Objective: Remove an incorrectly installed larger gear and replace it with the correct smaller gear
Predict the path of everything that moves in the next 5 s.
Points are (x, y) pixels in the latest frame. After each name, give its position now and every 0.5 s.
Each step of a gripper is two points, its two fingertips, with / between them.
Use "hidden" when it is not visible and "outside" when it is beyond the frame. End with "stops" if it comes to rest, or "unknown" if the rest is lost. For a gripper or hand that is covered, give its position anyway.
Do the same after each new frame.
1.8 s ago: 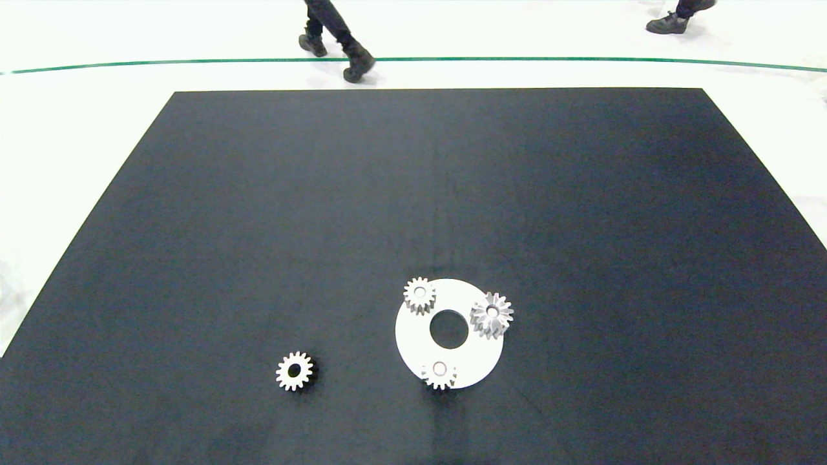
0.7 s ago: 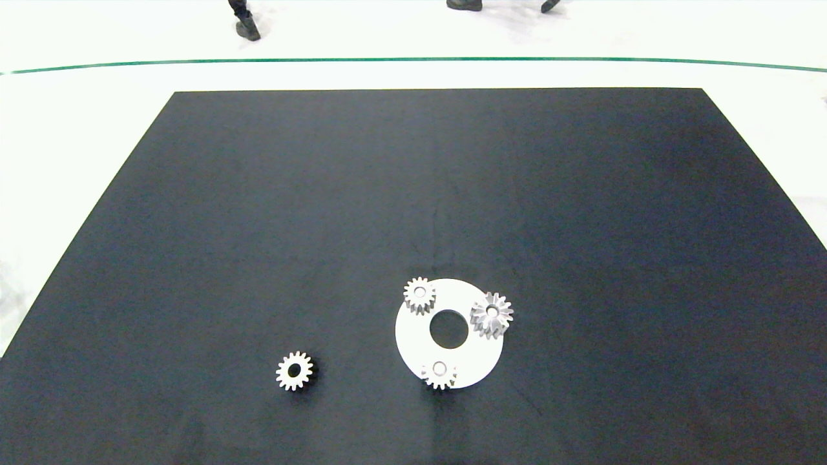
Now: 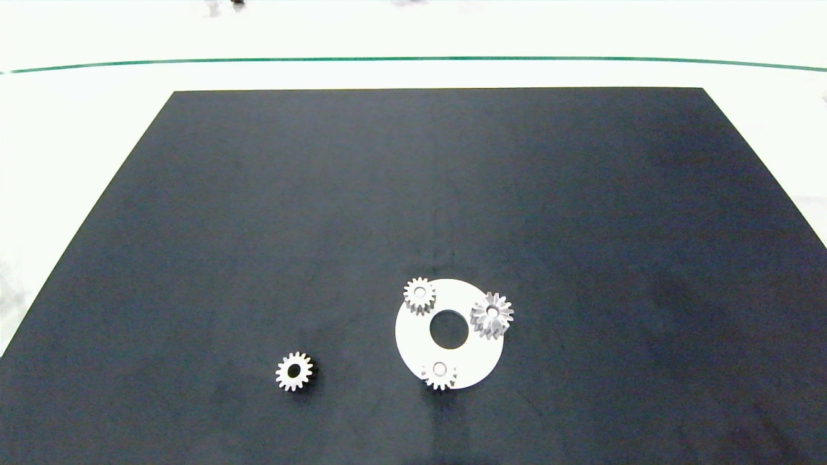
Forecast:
robot's right gripper: outside (716, 324)/(788, 288) (633, 330)/(691, 282) (594, 319)/(643, 265) (538, 327)/(582, 267) (492, 328)/(537, 269) (481, 335)/(524, 277) (482, 332)/(520, 280) (483, 331)/(515, 288) (482, 324)/(507, 291) (485, 320)/(504, 295)

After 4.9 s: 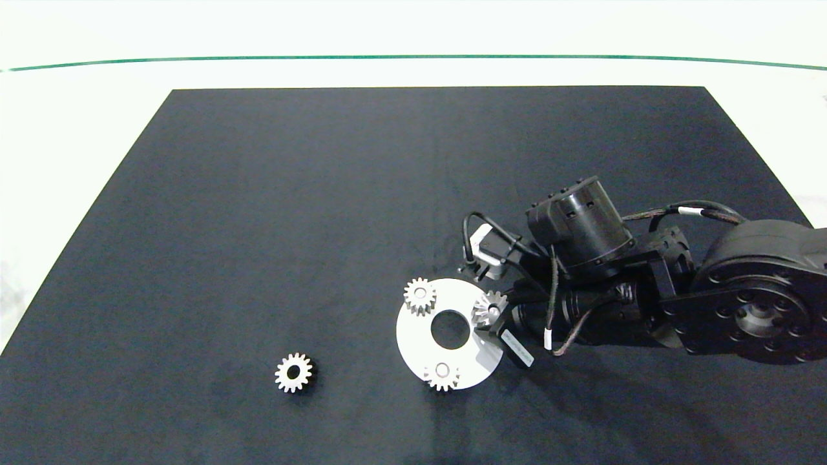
large white gear: (491, 313) (490, 310) (492, 303) (494, 296) (514, 289) (583, 282) (625, 281) (638, 286) (635, 297) stops
robot's right gripper: (485, 320)/(504, 294) (485, 316)/(498, 299) (485, 317)/(494, 304) (487, 310)/(496, 297) (499, 291)/(510, 277) (571, 285)/(583, 272) (626, 295)/(638, 285) (635, 285)/(648, 277) (612, 311)/(668, 276) (618, 308)/(676, 273) (685, 301)/(756, 259)

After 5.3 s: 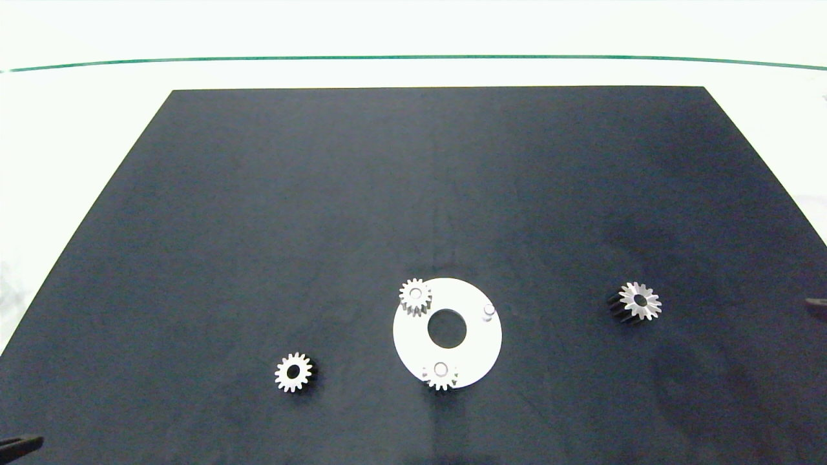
robot's left gripper: (29, 446)/outside (103, 431)/outside (199, 392)/outside (231, 359)/(283, 436) (251, 351)/(299, 424) (257, 350)/(304, 419) (267, 347)/(314, 412) (277, 343)/(322, 402) (279, 347)/(319, 395) (283, 352)/(315, 390) (288, 357)/(312, 386)
robot's right gripper: (814, 299)/outside outside outside outside outside outside outside outside outside stops

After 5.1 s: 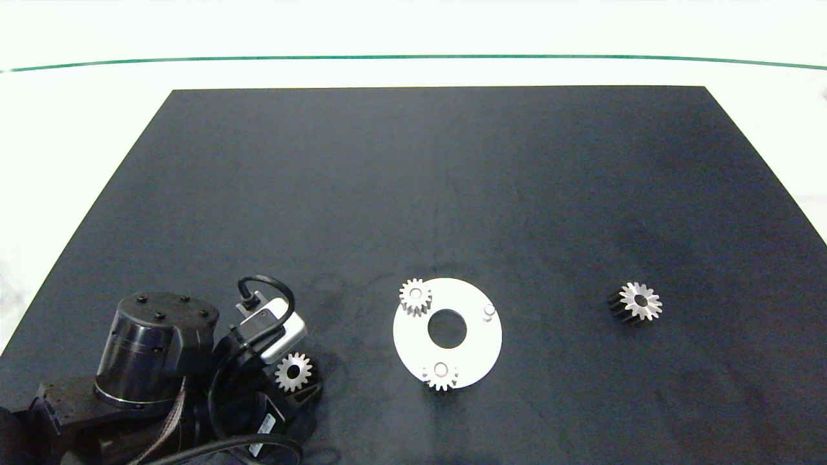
small white gear: (295, 372) (295, 372) (294, 373) (295, 381) (337, 353) (408, 338) (460, 332) (498, 327) hidden hidden (490, 309)
robot's left gripper: (288, 357)/(312, 385) (292, 362)/(308, 381) (295, 367)/(304, 378) (297, 375)/(307, 388) (339, 341)/(349, 358) (405, 330)/(415, 346) (479, 325)/(490, 341) (510, 328)/(521, 345) (510, 305)/(521, 320) (499, 299)/(509, 312) (486, 298)/(495, 311)

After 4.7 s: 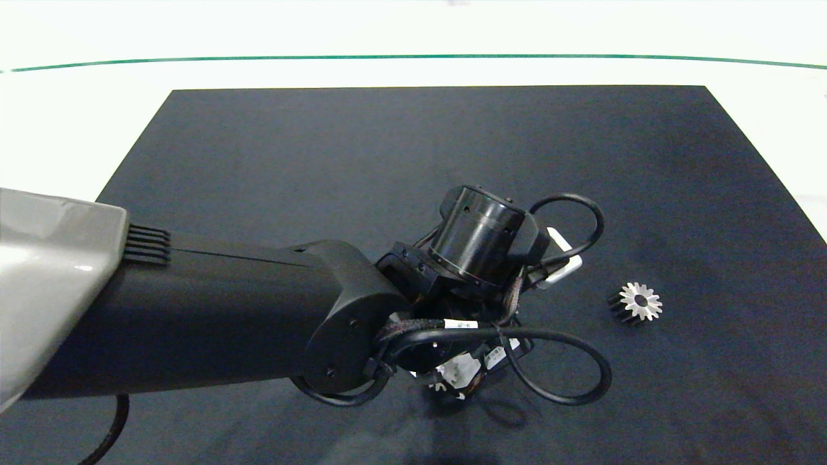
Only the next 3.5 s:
robot's left gripper: (493, 296)/(502, 310) (484, 296)/(493, 310) (486, 303)/(494, 316) (469, 278)/(513, 347) (451, 271)/(499, 343) (298, 240)/(355, 302) outside/(110, 290) outside

